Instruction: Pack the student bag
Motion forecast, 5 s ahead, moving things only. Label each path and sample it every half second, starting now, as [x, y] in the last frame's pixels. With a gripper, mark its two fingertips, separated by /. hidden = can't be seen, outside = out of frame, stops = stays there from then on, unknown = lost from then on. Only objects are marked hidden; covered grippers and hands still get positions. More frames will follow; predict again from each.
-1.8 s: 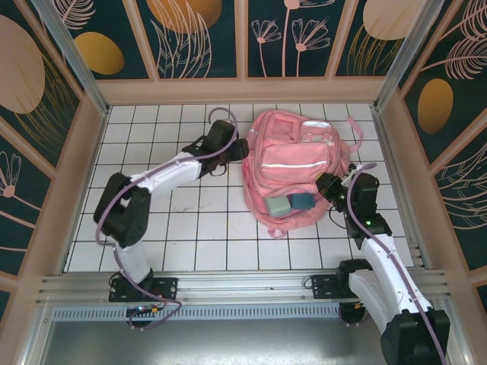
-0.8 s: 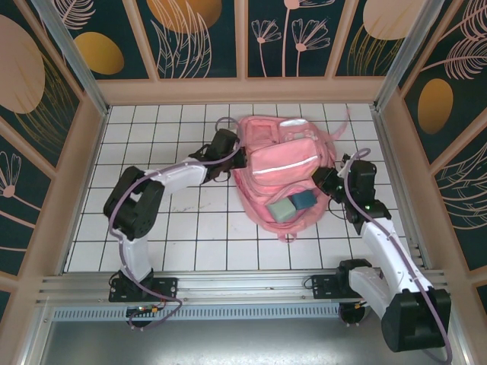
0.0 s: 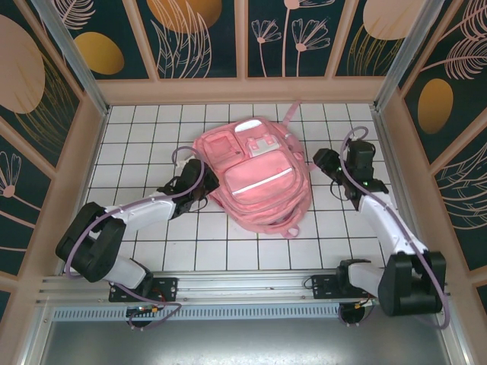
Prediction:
robot's left gripper: [213, 177]/[213, 177] [213, 178]/[214, 178] [214, 178]/[214, 178] [214, 178]/[214, 177] [216, 182]/[217, 181] [222, 191]/[229, 185] [206, 194]/[219, 188] [196, 201]/[206, 196] [204, 215]/[212, 214] [218, 212]/[227, 213] [226, 207]/[231, 207]
robot's right gripper: [317, 155]/[324, 161] [307, 198]/[311, 200] [298, 200]/[304, 205] [306, 192]/[306, 192] [314, 183]/[314, 183] [320, 167]/[328, 172] [282, 191]/[290, 193] [251, 212]/[260, 211] [255, 201]/[264, 201] stops

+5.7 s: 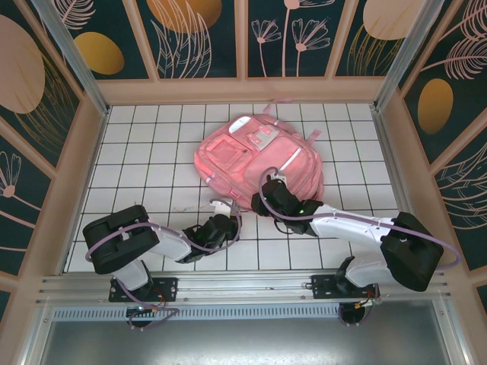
pink backpack: [260, 166] [260, 166] [260, 166] [260, 166] [260, 166] [260, 166] [259, 165] [255, 164] [252, 163] [243, 163] [242, 163]
robot's left gripper: [239, 216]/[240, 216] [249, 219]/[254, 221] [228, 206]/[238, 206] [212, 198]/[222, 195] [216, 201]/[226, 199] [220, 202]/[230, 199] [226, 204]/[238, 201] [239, 197]/[240, 196] [221, 190]/[221, 190] [198, 192]/[208, 186] [225, 212]/[237, 206]
robot's right gripper: [256, 198]/[265, 199] [257, 198]/[266, 199] [256, 197]/[266, 198] [256, 220]/[264, 220] [250, 218]/[257, 218] [248, 214]/[253, 214] [248, 210]/[248, 210] [253, 212]/[253, 212] [269, 215]/[269, 215] [279, 213]/[279, 213] [269, 213]/[269, 213]

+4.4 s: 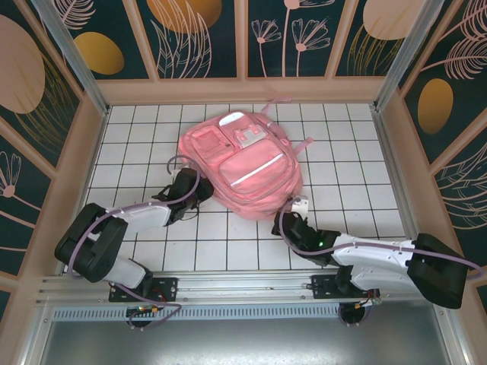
pink backpack: [243, 163] [242, 163] [242, 163] [233, 166] [226, 167] [225, 167] stops
robot's left gripper: [202, 190]/[208, 186] [220, 207]/[231, 201] [243, 210]/[252, 206] [224, 202]/[225, 202] [186, 200]/[189, 198] [196, 206]/[207, 198] [236, 212]/[249, 202] [234, 206]/[235, 206] [216, 209]/[227, 199] [231, 214]/[244, 199] [236, 208]/[237, 208]
robot's right gripper: [280, 213]/[280, 213] [269, 213]/[269, 213] [269, 212]/[269, 212] [272, 209]/[272, 209] [264, 207]/[264, 207] stops

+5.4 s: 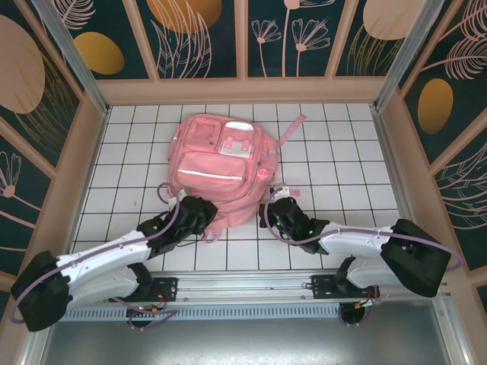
pink backpack: [221, 170] [219, 173] [228, 172] [232, 172] stops
robot's left gripper: [214, 207]/[214, 207] [201, 209]/[201, 208] [197, 208]/[198, 208] [206, 204]/[210, 201] [177, 181]/[201, 168] [169, 176]/[196, 166] [134, 169]/[160, 156] [124, 175]/[149, 165] [123, 172]/[150, 163] [126, 170]/[154, 164] [127, 168]/[155, 163]
robot's right gripper: [262, 204]/[262, 204] [272, 191]/[272, 191] [274, 179]/[274, 179] [288, 172]/[289, 172] [299, 143]/[322, 148] [303, 151]/[329, 157] [321, 156]/[348, 165] [329, 162]/[355, 169] [336, 159]/[362, 166] [332, 164]/[358, 170] [331, 164]/[357, 169]

